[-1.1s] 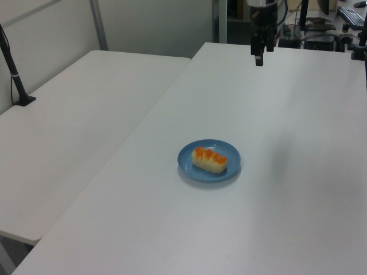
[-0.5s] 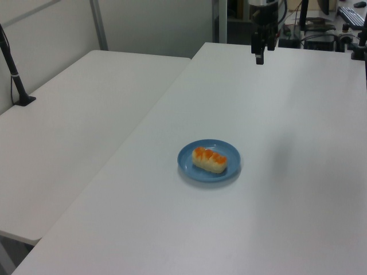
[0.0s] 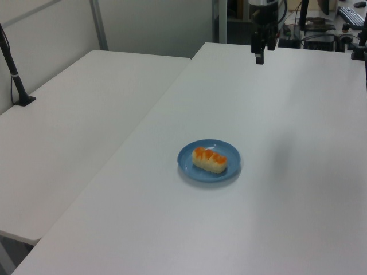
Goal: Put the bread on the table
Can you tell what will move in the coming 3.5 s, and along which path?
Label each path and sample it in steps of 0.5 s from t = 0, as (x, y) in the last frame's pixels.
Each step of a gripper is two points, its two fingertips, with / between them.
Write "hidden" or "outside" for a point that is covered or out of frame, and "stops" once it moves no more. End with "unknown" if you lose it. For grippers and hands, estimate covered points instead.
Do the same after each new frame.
bread roll with orange top: (209, 160) (209, 160) (209, 160) (209, 160) (213, 154) (230, 132) (262, 129) (270, 131)
gripper: (271, 51)/(261, 64) (262, 60)/(252, 72) (234, 106)/(220, 118) (221, 151)/(206, 166) (213, 161)/(201, 173) (229, 133)/(225, 142) (268, 126)/(267, 135) (274, 123)/(273, 137)

